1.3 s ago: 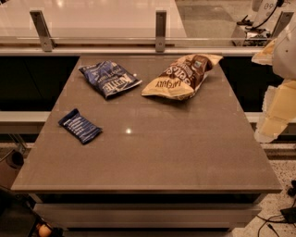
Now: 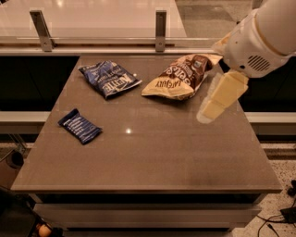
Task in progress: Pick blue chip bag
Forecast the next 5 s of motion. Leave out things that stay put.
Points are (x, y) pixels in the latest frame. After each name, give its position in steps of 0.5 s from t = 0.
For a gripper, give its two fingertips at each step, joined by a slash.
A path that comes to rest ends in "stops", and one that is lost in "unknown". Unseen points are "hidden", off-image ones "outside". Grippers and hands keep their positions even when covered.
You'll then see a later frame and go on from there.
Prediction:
robot gripper: (203, 120)/(213, 48) (185, 113)/(200, 52) (168, 105)/(187, 57) (152, 99)/(172, 60) (124, 95)/(144, 60) (103, 101)/(121, 65) (87, 100)/(104, 66) (86, 88)/(101, 61) (89, 85)/(102, 60) (95, 87)/(106, 61) (100, 91)/(110, 66)

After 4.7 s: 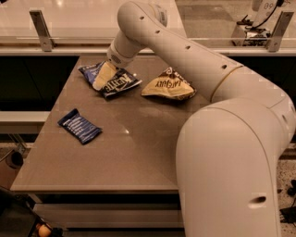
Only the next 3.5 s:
blue chip bag: (109, 79) (109, 78) (108, 76) (107, 74) (108, 73) (108, 65) (109, 51) (109, 41)
robot gripper: (97, 88)/(107, 62) (100, 91)/(110, 66) (103, 87)/(109, 71) (106, 83)/(108, 74) (106, 81)/(108, 75) (107, 73)/(108, 67) (109, 60)/(110, 54) (111, 50)/(111, 44)

